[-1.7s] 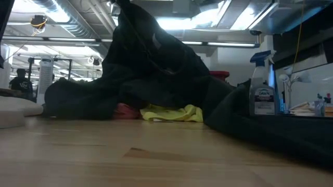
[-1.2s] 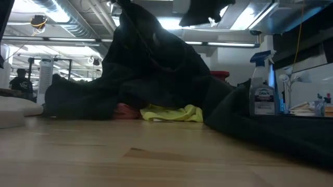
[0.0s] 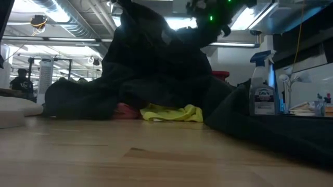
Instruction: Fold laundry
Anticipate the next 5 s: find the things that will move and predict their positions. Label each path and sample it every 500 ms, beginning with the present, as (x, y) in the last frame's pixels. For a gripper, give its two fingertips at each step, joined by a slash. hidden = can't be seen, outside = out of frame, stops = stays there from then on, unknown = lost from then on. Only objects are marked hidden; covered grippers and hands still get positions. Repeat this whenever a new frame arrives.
dark jeans: (180, 85) (181, 85) (183, 90) (184, 91) (184, 91) (185, 91) (186, 91) stops
robot's left gripper: (133, 14)/(133, 14) (134, 23)/(134, 23) (139, 51)/(139, 51) (140, 35)/(143, 35) (126, 33)/(126, 32) (125, 45)/(126, 44) (130, 56)/(130, 51) (150, 43)/(151, 43) (133, 44)/(134, 44) (134, 54)/(138, 49) (142, 61)/(145, 56)
robot's right gripper: (190, 48)/(193, 47) (202, 36)/(203, 36) (212, 47)/(212, 47) (209, 55)/(209, 55) (207, 43)/(207, 43) (208, 41)/(208, 41) (208, 39)/(208, 40) stops

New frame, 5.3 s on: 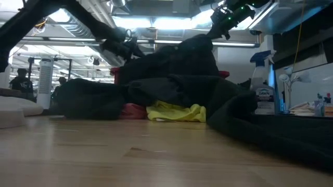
dark jeans: (187, 92) (187, 92) (187, 90) (187, 88) (186, 86) (188, 85) stops
robot's left gripper: (146, 63)/(149, 57) (150, 61)/(150, 60) (147, 42)/(147, 42) (147, 42)/(147, 42) outside (120, 15)/(120, 13) (127, 32)/(128, 30) (130, 35)/(130, 33) (138, 51)/(138, 49) (146, 41)/(145, 40) (152, 54)/(152, 58)
robot's right gripper: (205, 36)/(206, 36) (205, 36)/(205, 37) (210, 23)/(210, 23) (215, 29)/(215, 30) (208, 18)/(208, 18) (209, 8)/(209, 9) (208, 10)/(208, 10) (208, 9)/(208, 9) (207, 7)/(207, 8) stops

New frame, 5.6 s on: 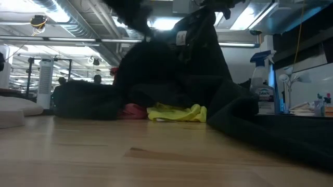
dark jeans: (187, 83) (184, 71) (184, 64) (181, 63) (184, 69) (175, 73) (172, 77) (172, 79) (173, 87) (173, 87) (174, 91)
robot's left gripper: (153, 32)/(153, 32) outside outside outside outside outside outside (137, 6)/(137, 6) (135, 20)/(135, 20) (134, 21)/(134, 21) (133, 30)/(133, 30)
robot's right gripper: (206, 6)/(206, 6) outside outside outside outside outside (200, 4)/(200, 5) (202, 16)/(202, 16) (200, 33)/(200, 33) (204, 32)/(204, 33) (204, 45)/(205, 47)

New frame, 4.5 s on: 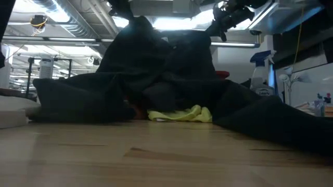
robot's left gripper: (134, 21)/(134, 21) (133, 30)/(133, 30) (131, 32)/(131, 32) (130, 33)/(130, 33) (130, 32)/(130, 32) (130, 32)/(130, 32) (140, 26)/(140, 26) (169, 28)/(169, 28) (183, 23)/(183, 23) stops
robot's right gripper: (204, 32)/(204, 33) (204, 45)/(205, 47) (209, 34)/(210, 45) (202, 49)/(205, 57) (202, 51)/(206, 57) (194, 53)/(195, 58) (189, 46)/(189, 46) (180, 42)/(180, 42) (178, 39)/(178, 39) (185, 20)/(183, 30) (183, 22)/(182, 39)

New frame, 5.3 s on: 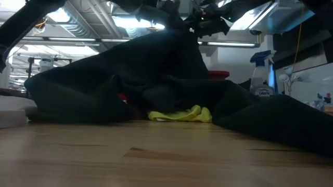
dark jeans: (176, 89) (176, 88) (174, 80) (180, 83) (187, 87) (206, 93) (271, 99) (250, 94) (216, 94) (205, 94) (203, 94)
robot's left gripper: (190, 26)/(190, 26) (181, 15)/(181, 15) outside outside outside outside outside outside outside (97, 21)/(98, 16) (92, 35)/(97, 25)
robot's right gripper: (177, 23)/(177, 39) (176, 33)/(176, 34) (177, 10)/(177, 11) outside outside outside outside outside (117, 2)/(117, 3) (115, 9)/(115, 10) (116, 9)/(115, 10)

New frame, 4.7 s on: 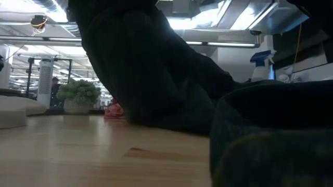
dark jeans: (204, 94) (201, 94) (188, 95) (164, 97) (157, 100) stops
robot's left gripper: (98, 20)/(100, 8) (94, 39)/(97, 35) (82, 28)/(82, 28) (78, 14)/(78, 14) (78, 14)/(78, 14) outside outside outside (110, 8)/(110, 8) (114, 12)/(114, 12) (114, 12)/(114, 12)
robot's right gripper: (115, 9)/(115, 10) (114, 6)/(114, 8) outside (73, 71)/(73, 72) outside/(53, 38) outside (167, 0)/(163, 13) outside outside outside outside

